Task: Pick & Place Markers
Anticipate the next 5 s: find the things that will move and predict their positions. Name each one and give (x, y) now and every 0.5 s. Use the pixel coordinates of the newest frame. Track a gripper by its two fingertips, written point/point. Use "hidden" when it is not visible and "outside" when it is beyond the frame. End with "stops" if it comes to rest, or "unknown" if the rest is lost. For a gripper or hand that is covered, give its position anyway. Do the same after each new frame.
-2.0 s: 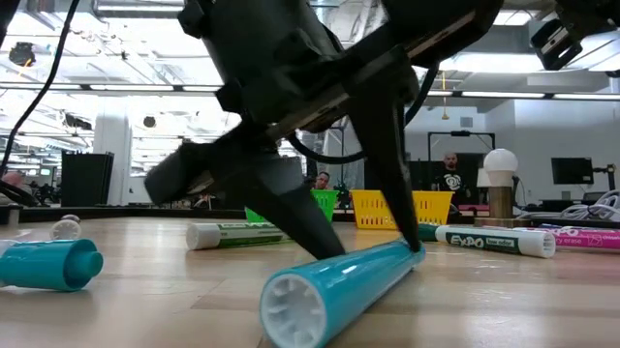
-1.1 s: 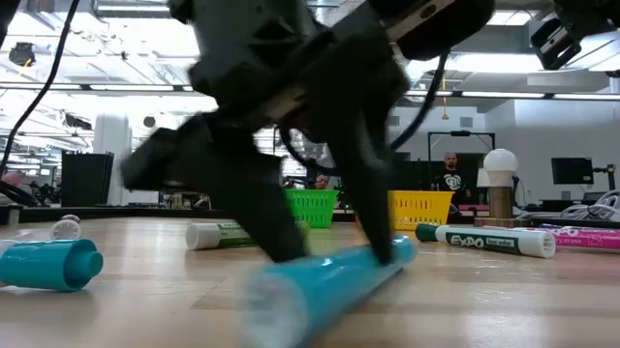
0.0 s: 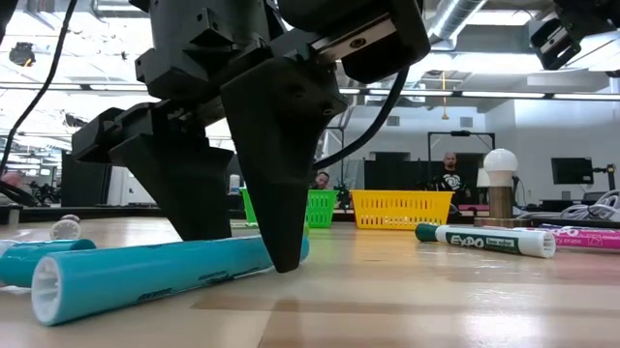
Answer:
all-teal marker: (174, 271) (175, 270) (175, 270) hidden hidden hidden (295, 137) (280, 121) (297, 148) (302, 166) (303, 181)
robot's left gripper: (194, 339)/(246, 346) (208, 328)/(253, 336) (212, 329)/(240, 334) (228, 297)/(245, 297) (335, 78)/(351, 59) outside (311, 142)/(318, 138) (291, 111)/(293, 111) (305, 148)/(304, 149) (309, 168)/(308, 169) (310, 183)/(308, 185)
robot's right gripper: outside outside outside outside outside outside outside outside outside/(533, 3) outside outside/(506, 10)

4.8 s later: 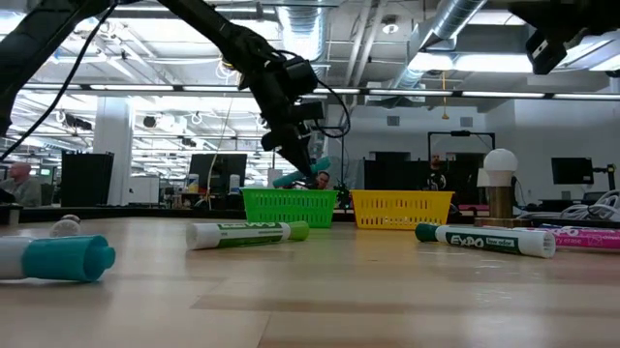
all-teal marker: (301, 174) (303, 186) (302, 189) hidden hidden hidden hidden hidden hidden hidden hidden
robot's left gripper: (311, 172)/(309, 173) (310, 186)/(308, 187) (310, 185)/(309, 187) (309, 182)/(308, 187) (323, 110)/(329, 109) (350, 22)/(361, 4) outside (350, 15)/outside (167, 61)/outside (46, 107)/outside outside
robot's right gripper: outside/(511, 6) outside/(506, 10) outside/(506, 10) outside/(508, 8) outside/(508, 8) outside stops

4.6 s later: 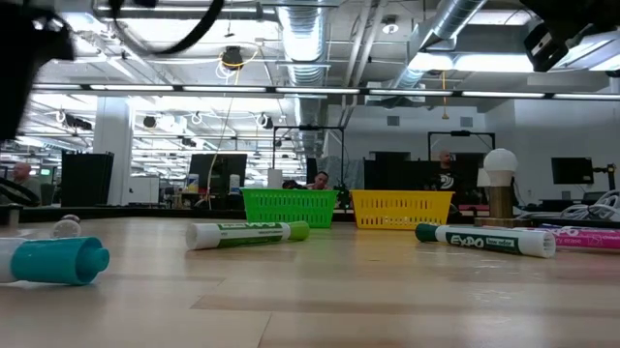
white marker with teal cap: (47, 260) (47, 260) (47, 260) (47, 260) (53, 250) (63, 252) (147, 60) (198, 65) (249, 71) (290, 83) (295, 121)
robot's left gripper: (7, 140)/outside outside outside outside outside outside (152, 89)/(150, 69) outside outside (294, 91)/(297, 87) (295, 121)/(297, 120)
robot's right gripper: outside outside outside/(521, 6) outside/(521, 6) outside/(521, 5) outside/(521, 2) outside/(521, 2) outside/(521, 3) outside/(521, 4) outside/(521, 8) outside/(521, 11)

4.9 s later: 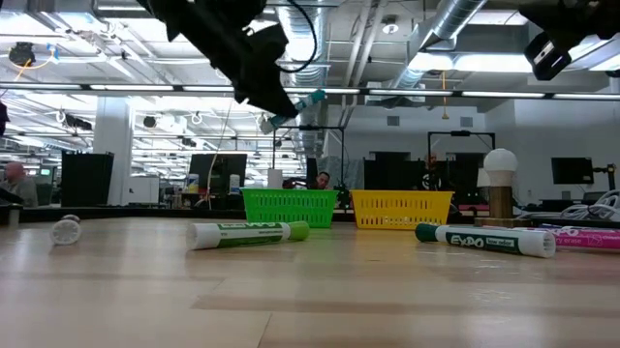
white marker with teal cap: (293, 111) (304, 161) (297, 173) hidden hidden hidden hidden hidden hidden hidden hidden
white marker with red cap: (66, 229) (66, 229) (66, 229) (66, 229) (66, 229) (66, 229) (66, 229) (66, 229) (59, 229) (51, 229) (42, 229)
robot's left gripper: (292, 117)/(295, 115) (304, 164)/(306, 164) (297, 180)/(298, 180) (292, 183)/(293, 184) (292, 183)/(293, 184) (282, 118)/(288, 110) (209, 122)/(237, 100) (27, 187)/(94, 178) (35, 223)/(99, 214) (18, 253)/(87, 244) (27, 257)/(53, 255)

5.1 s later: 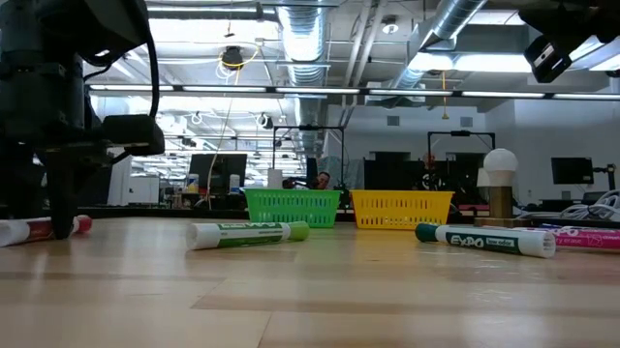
white marker with red cap: (41, 229) (94, 161) (153, 132) (255, 108) (307, 124) (305, 168) (300, 185) hidden hidden hidden hidden
robot's left gripper: (33, 257)/(52, 255) (90, 199)/(97, 194) (155, 133)/(157, 122) (274, 106)/(278, 100) (317, 117)/(320, 116) (307, 172)/(309, 172) (296, 190)/(298, 191) (295, 191)/(296, 191) (295, 173)/(298, 173) outside outside
robot's right gripper: outside/(522, 16) outside/(522, 16) (538, 6)/(523, 24) stops

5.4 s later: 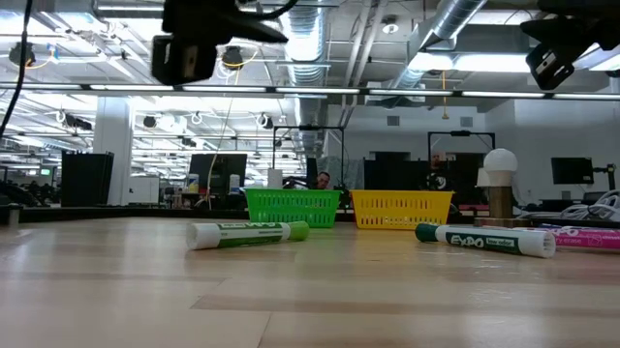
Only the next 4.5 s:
white marker with lime green cap: (247, 234) (247, 234) (247, 234) (247, 234) (249, 234) (253, 235) (251, 235) (223, 232) (213, 226) hidden
robot's left gripper: (289, 35)/outside (294, 35)/outside outside (294, 155)/(322, 138) (265, 202)/(293, 191) (254, 257)/(282, 252) (256, 260)/(284, 256) (229, 259)/(238, 260) (268, 174)/(274, 172) outside
robot's right gripper: (538, 12)/(523, 29) (538, 12)/(523, 29) (539, 17)/(524, 34) (540, 30)/(526, 46) (541, 34)/(526, 50) stops

